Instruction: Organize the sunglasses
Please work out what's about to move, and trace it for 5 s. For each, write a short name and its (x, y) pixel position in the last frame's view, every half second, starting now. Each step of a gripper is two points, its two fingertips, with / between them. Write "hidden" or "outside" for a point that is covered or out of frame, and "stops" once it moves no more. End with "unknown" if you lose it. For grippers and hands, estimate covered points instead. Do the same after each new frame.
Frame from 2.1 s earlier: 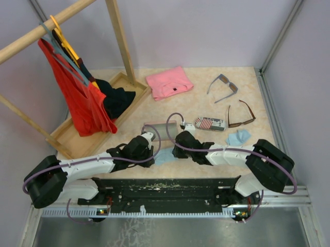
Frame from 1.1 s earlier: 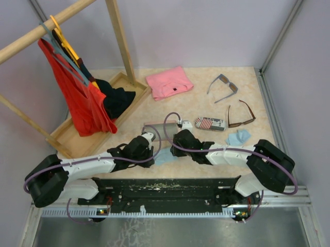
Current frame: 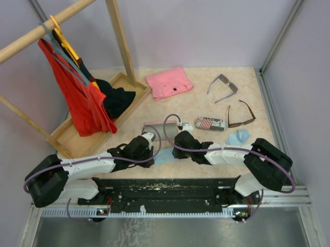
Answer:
robot's left gripper: (152, 161)/(154, 162) (152, 161)/(154, 162) (152, 160)/(154, 160) (152, 160)/(154, 160) (152, 160)/(154, 160) (150, 156)/(153, 157) (146, 154)/(150, 155) (146, 154)/(150, 155) (144, 154)/(148, 155) (144, 155)/(148, 156) (145, 153)/(152, 154)
robot's right gripper: (173, 152)/(176, 152) (175, 153)/(175, 153) (175, 149)/(175, 149) (174, 145)/(174, 145) (175, 144)/(176, 144) (177, 142)/(181, 142) (176, 148)/(179, 147) (173, 150)/(176, 149) (174, 150)/(174, 150) (175, 162)/(178, 161) (183, 151)/(191, 150)

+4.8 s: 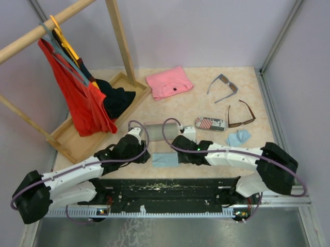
light blue cleaning cloth: (166, 160) (166, 160) (167, 160) (167, 160) (167, 160) (167, 160) (167, 160) (167, 160) (167, 160) (166, 158) (165, 151)
robot's left gripper: (144, 154)/(150, 155) (150, 150)/(156, 151) (149, 153)/(156, 155) (152, 154)/(157, 155) (156, 156)/(158, 156) (156, 156)/(156, 156) (156, 156)/(156, 156) (156, 157)/(156, 157) (156, 157)/(156, 157) (155, 157)/(155, 157) (151, 149)/(151, 149)
robot's right gripper: (181, 157)/(188, 157) (184, 152)/(191, 151) (185, 153)/(192, 152) (186, 154)/(193, 153) (187, 155)/(194, 154) (184, 156)/(191, 156) (177, 154)/(184, 155) (175, 154)/(179, 155) (176, 154)/(178, 154) (176, 152)/(176, 152) (173, 143)/(173, 143)

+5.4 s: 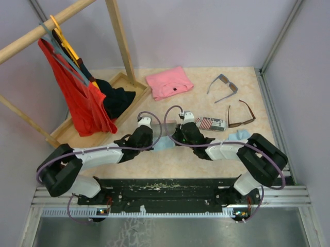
light blue cleaning cloth: (163, 144) (162, 138) (162, 134) stops
robot's left gripper: (151, 141)/(151, 141) (151, 131)/(151, 131) (150, 130)/(150, 130) (150, 131)/(150, 131) (150, 131)/(150, 131) (150, 131)/(150, 131) (148, 131)/(151, 132) (145, 130)/(149, 130) (151, 132)/(151, 132) (157, 130)/(157, 130) (155, 132)/(155, 132)
robot's right gripper: (172, 136)/(173, 136) (172, 130)/(172, 130) (171, 128)/(171, 128) (171, 129)/(171, 129) (170, 127)/(171, 127) (171, 128)/(171, 128) (170, 129)/(174, 129) (171, 125)/(175, 125) (168, 130)/(168, 129) (168, 133)/(168, 133) (169, 133)/(170, 133)

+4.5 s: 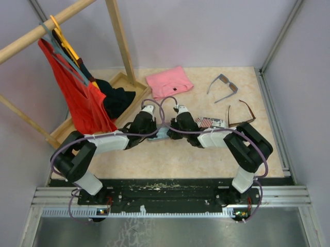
robot's left gripper: (157, 130)/(157, 130) (155, 132)/(155, 132) (154, 133)/(154, 133) (150, 128)/(150, 128) (139, 133)/(142, 133) (136, 143)/(141, 142) (133, 142)/(141, 140) (130, 140)/(140, 138) stops
robot's right gripper: (167, 133)/(168, 133) (170, 133)/(170, 133) (173, 133)/(173, 133) (173, 126)/(173, 126) (194, 127)/(198, 127) (228, 124)/(233, 127) (240, 114)/(245, 118) (242, 116)/(247, 120) (241, 118)/(245, 123) (241, 121)/(245, 125) (242, 121)/(245, 124)

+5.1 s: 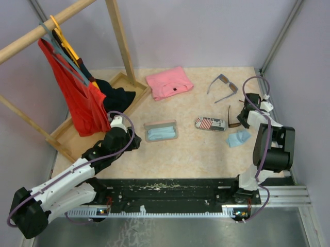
brown sunglasses: (241, 116) (241, 115) (238, 110) (226, 100) (210, 109) (194, 119) (191, 123) (187, 125) (189, 126) (189, 130) (184, 132)
robot's left gripper: (131, 139)/(140, 138) (131, 139)/(140, 138) (130, 139)/(140, 138) (133, 133)/(143, 133) (160, 137)/(171, 140) (178, 131)/(179, 132) (182, 129)/(183, 129) (188, 126)/(189, 126) (190, 128)/(190, 128) (167, 123)/(167, 123) (157, 123)/(157, 123)
robot's right gripper: (242, 121)/(245, 124) (243, 122)/(244, 123) (251, 113)/(252, 114) (230, 101)/(231, 101) (202, 111)/(203, 111) (204, 119)/(205, 119) (200, 125)/(201, 125) (196, 127)/(197, 127) (194, 127)/(195, 127) (201, 128)/(202, 128) (189, 135)/(189, 135)

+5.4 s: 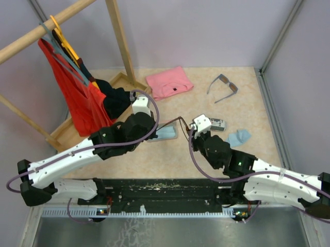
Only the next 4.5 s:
brown sunglasses: (178, 130) (177, 131) (180, 131) (191, 128) (200, 129) (198, 140) (197, 146) stops
robot's left gripper: (157, 124)/(157, 124) (162, 127)/(162, 127) (171, 130)/(171, 130) (174, 132)/(174, 132) (146, 109)/(159, 113) (157, 101)/(168, 113) (157, 112)/(164, 123) (158, 118)/(162, 126) (159, 121)/(162, 125) (159, 124)/(161, 125)
robot's right gripper: (188, 130)/(189, 130) (186, 129)/(187, 129) (182, 129)/(182, 128) (179, 129)/(180, 129) (201, 127)/(202, 127) (196, 141)/(197, 141) (198, 144)/(198, 144) stops

